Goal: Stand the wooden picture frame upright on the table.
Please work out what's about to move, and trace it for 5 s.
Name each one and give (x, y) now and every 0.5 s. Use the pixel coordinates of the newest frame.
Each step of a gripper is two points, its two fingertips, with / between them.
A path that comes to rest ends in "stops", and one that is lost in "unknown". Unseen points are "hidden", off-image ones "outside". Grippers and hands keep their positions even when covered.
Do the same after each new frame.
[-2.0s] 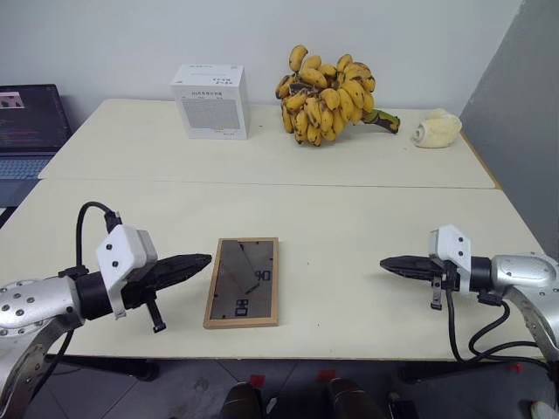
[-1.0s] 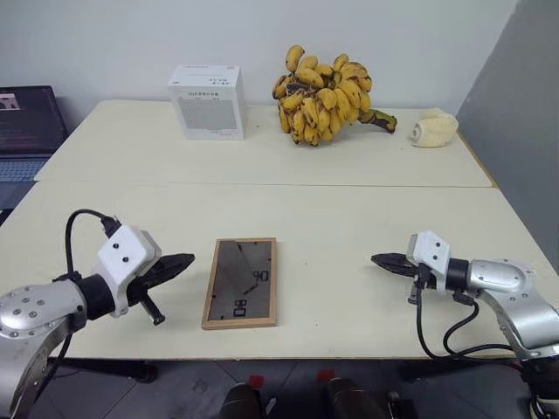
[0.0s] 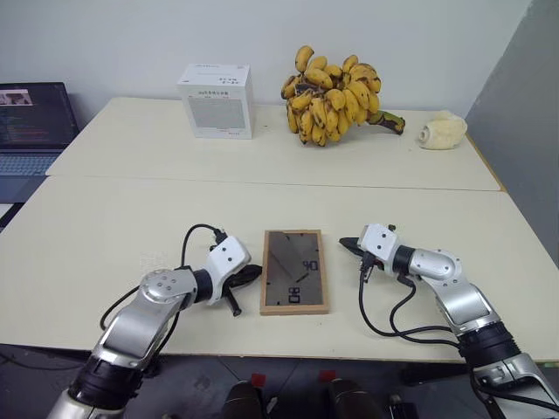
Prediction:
wooden picture frame: (294, 271) (305, 270) (301, 268) (301, 268) (301, 268) (298, 268) (294, 268) (292, 267) (287, 265) (283, 260) (285, 251)
left gripper: (262, 268)/(262, 271) (272, 265)/(273, 268) (252, 238)/(252, 240) (262, 256)/(262, 258) (273, 274)/(271, 276) (278, 276)/(275, 280) (280, 278)/(276, 282) (282, 276)/(278, 281) (283, 276)/(279, 281) (282, 272)/(279, 277) (280, 261)/(277, 266)
right gripper: (339, 239)/(339, 241) (372, 253)/(372, 255) (378, 259)/(378, 261) (370, 258)/(370, 260) (362, 258)/(362, 259) (341, 251)/(341, 253) (321, 244)/(321, 247) (319, 249)/(319, 252) (317, 257)/(317, 259) (315, 256)/(315, 258) (330, 251)/(331, 253)

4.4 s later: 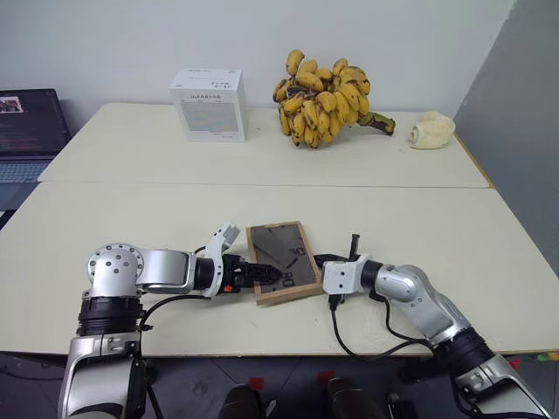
wooden picture frame: (282, 262) (285, 252) (287, 243) (290, 213) (309, 182) (318, 169) (320, 164) (323, 160) (320, 157) (318, 144) (316, 146)
left gripper: (283, 274)/(279, 279) (280, 264)/(277, 268) (278, 253)/(275, 257) (278, 227)/(275, 231) (294, 204)/(290, 207) (300, 194)/(296, 196) (301, 188)/(298, 191) (303, 182)/(300, 185) (302, 180)/(299, 182) (300, 167)/(297, 169) (300, 164)/(297, 167)
right gripper: (312, 257)/(312, 259) (327, 252)/(327, 254) (342, 246)/(343, 248) (354, 209)/(350, 215) (338, 134)/(323, 148) (331, 130)/(316, 142) (335, 137)/(317, 149) (340, 144)/(318, 156) (343, 140)/(313, 161) (333, 127)/(301, 148) (345, 135)/(310, 158)

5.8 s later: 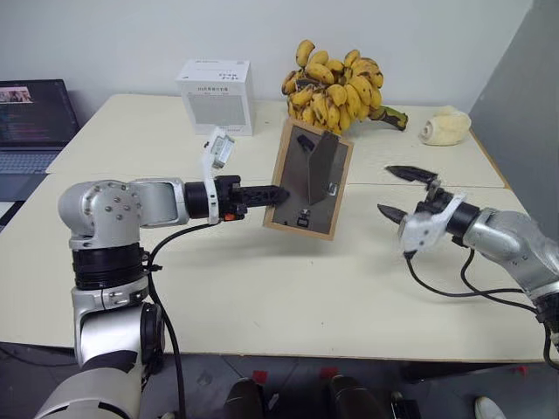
wooden picture frame: (308, 180) (303, 191) (301, 196) (306, 197) (309, 193) (306, 198) (300, 201) (292, 196) (285, 192) (278, 209) (272, 221)
left gripper: (290, 194)/(286, 196) (284, 203)/(280, 205) (283, 207)/(279, 210) (287, 207)/(284, 210) (287, 204)/(284, 206) (286, 203)/(281, 208) (263, 208)/(265, 219) (227, 216)/(240, 233) (190, 225)/(215, 247) (201, 225)/(224, 248) (212, 226)/(235, 250)
right gripper: (377, 205)/(384, 168) (352, 194)/(359, 167) (340, 182)/(345, 160) (335, 177)/(334, 163) (335, 168)/(335, 162) (328, 172)/(327, 167) (314, 187)/(313, 185) (300, 207)/(297, 208) (285, 227)/(280, 230) (296, 243)/(291, 253) (312, 254)/(308, 272)

